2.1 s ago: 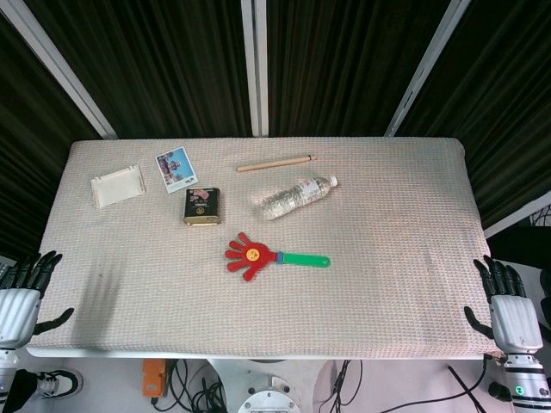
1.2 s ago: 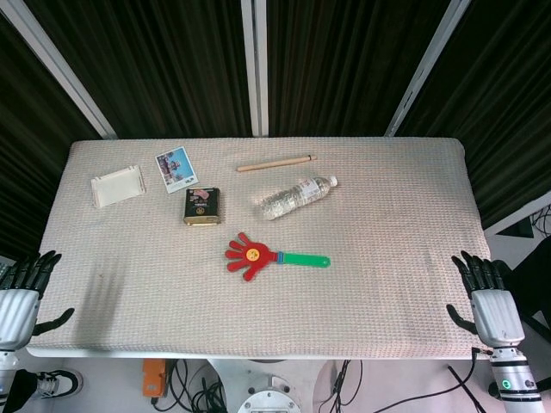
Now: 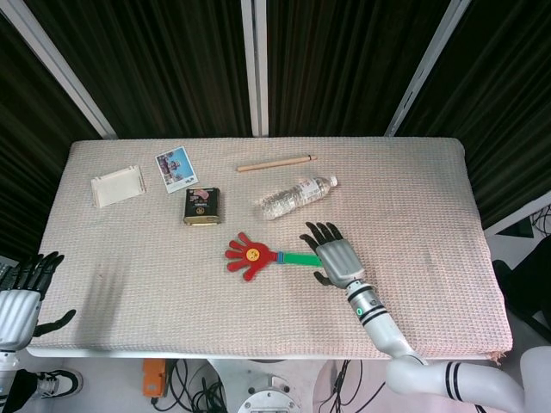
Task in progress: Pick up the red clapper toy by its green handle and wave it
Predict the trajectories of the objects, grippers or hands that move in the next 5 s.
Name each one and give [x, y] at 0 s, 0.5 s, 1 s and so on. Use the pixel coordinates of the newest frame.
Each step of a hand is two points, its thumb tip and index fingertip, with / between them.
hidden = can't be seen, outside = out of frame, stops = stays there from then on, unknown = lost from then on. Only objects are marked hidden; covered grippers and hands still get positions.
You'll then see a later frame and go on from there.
red hand-shaped clapper toy with green handle: [272, 257] [272, 257] [272, 257] [272, 255] [271, 253] [271, 252] [269, 253] [268, 250] [271, 235] [276, 218] [281, 223]
left robot hand: [75, 311]/[63, 256] [73, 311]/[62, 256] [68, 312]/[57, 257] [65, 312]/[53, 257] [62, 311]/[49, 256] [59, 310]/[44, 254] [60, 311]/[43, 256] [62, 310]/[44, 255] [63, 309]/[46, 254] [65, 307]/[49, 252] [68, 306]/[52, 251]
right robot hand: [315, 273]/[300, 237] [290, 269]/[281, 241] [280, 266]/[274, 245] [278, 261]/[274, 244] [276, 256]/[272, 242] [273, 254]/[271, 244] [272, 255]/[269, 245] [270, 253]/[268, 242] [275, 242]/[275, 230] [283, 229]/[284, 216] [286, 233]/[286, 219]

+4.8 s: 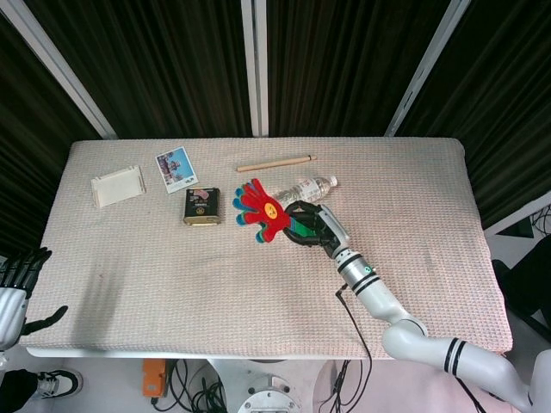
red hand-shaped clapper toy with green handle: [278, 216] [287, 238] [288, 215] [310, 190] [304, 222] [326, 222] [310, 211] [321, 193] [325, 201] [323, 228] [313, 232]
right robot hand: [285, 229]/[286, 213] [289, 243]/[286, 229] [295, 226]/[295, 207] [310, 216]/[312, 194] [306, 230]/[304, 215] [322, 225]/[317, 213] [317, 216]/[316, 202] [327, 210]/[326, 191] [329, 215]/[326, 196] [322, 232]/[319, 220] [313, 235]/[311, 224]

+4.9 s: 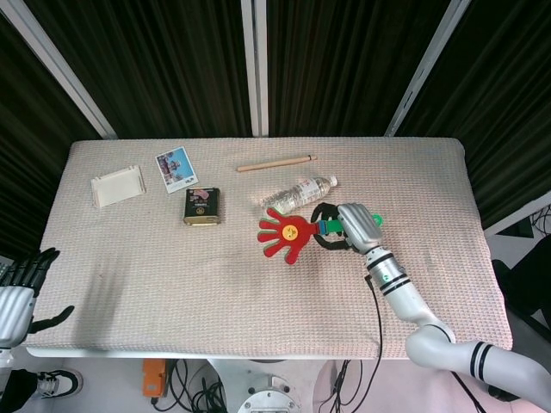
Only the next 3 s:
red hand-shaped clapper toy with green handle: [313, 231] [310, 238] [305, 244] [295, 243] [278, 247] [275, 262] [275, 262]
right robot hand: [313, 234]/[312, 222] [310, 241]/[308, 230] [306, 247]/[304, 236] [296, 247]/[297, 235] [283, 252]/[284, 231] [293, 267]/[295, 209] [351, 265]/[349, 210]

